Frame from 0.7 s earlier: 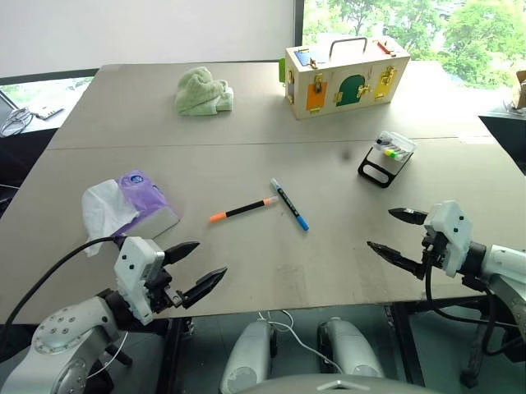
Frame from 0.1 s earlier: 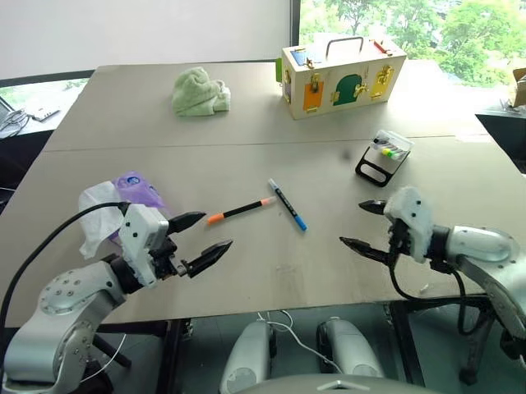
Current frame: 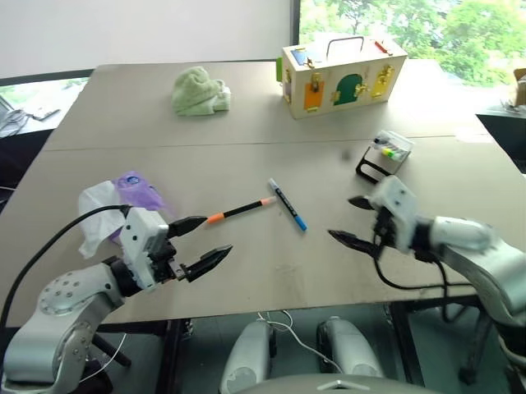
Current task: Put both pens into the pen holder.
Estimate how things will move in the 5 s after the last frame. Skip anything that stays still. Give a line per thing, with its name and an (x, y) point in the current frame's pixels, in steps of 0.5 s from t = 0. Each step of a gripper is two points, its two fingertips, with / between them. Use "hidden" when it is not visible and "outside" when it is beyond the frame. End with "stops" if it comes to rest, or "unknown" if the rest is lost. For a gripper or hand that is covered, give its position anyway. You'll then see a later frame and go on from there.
blue and black pen: (288, 205) (288, 205) (288, 205) (312, 211) (337, 216) (352, 169) (371, 109) (379, 88) (372, 124) (379, 135) (386, 146)
left gripper: (207, 218)/(233, 245) (203, 217)/(229, 245) (200, 216)/(227, 245) (201, 217)/(229, 246) (203, 218)/(231, 248) (220, 202)/(248, 234) (241, 183)/(269, 219) (262, 170)/(287, 208) (279, 167)/(301, 205) (262, 177)/(282, 212) (245, 188)/(262, 218)
right gripper: (348, 199)/(328, 231) (314, 190)/(293, 209) (279, 181)/(259, 188) (301, 191)/(287, 198) (323, 201)/(316, 208) (342, 157)/(336, 163) (367, 99)/(361, 106) (376, 79)/(371, 86) (364, 112)/(361, 120) (362, 144)/(354, 165) (360, 176)/(347, 210)

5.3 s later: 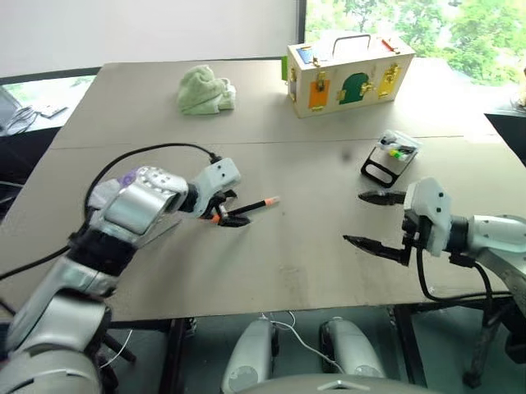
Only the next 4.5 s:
orange and black pen: (241, 210) (246, 209) (254, 207) (299, 199) (329, 183) (365, 160) (401, 137) (392, 144) hidden hidden
left gripper: (235, 195)/(251, 222) (249, 194)/(259, 215) (261, 199)/(265, 205) (301, 194)/(302, 199) (299, 186)/(303, 196) (295, 175)/(304, 190) (291, 164)/(305, 184) (293, 156)/(312, 183) (288, 145)/(314, 180) (284, 147)/(310, 178)
right gripper: (358, 195)/(343, 236) (361, 218)/(348, 259) (335, 194)/(312, 217) (297, 184)/(293, 187) (329, 165)/(323, 170) (366, 140)/(358, 146) (403, 115)/(392, 122) (392, 119)/(377, 137) (390, 123)/(364, 153) (393, 123)/(357, 152)

